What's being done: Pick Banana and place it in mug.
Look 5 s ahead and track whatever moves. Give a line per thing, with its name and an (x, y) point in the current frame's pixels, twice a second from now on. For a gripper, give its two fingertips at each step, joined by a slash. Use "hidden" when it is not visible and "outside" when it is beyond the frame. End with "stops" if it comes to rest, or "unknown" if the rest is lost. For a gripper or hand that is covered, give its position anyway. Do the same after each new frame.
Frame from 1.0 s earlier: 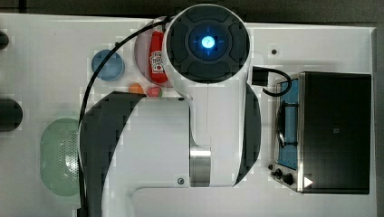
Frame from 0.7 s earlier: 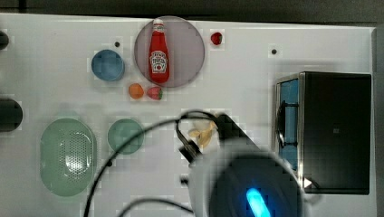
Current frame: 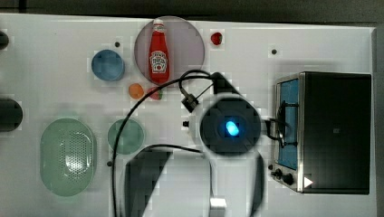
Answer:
peeled yellow banana: hidden (203, 135) hidden hidden hidden hidden hidden (128, 144) (140, 135) hidden hidden
gripper: (219, 140)/(195, 116) (219, 133)/(194, 120) (214, 134)/(192, 125) (211, 138)/(191, 129) (203, 128)/(192, 124) (205, 127)/(191, 123) (139, 128)/(120, 121) (109, 162)/(98, 155) (128, 143)/(116, 133) (136, 145)/(115, 127) (137, 136)/(112, 111)

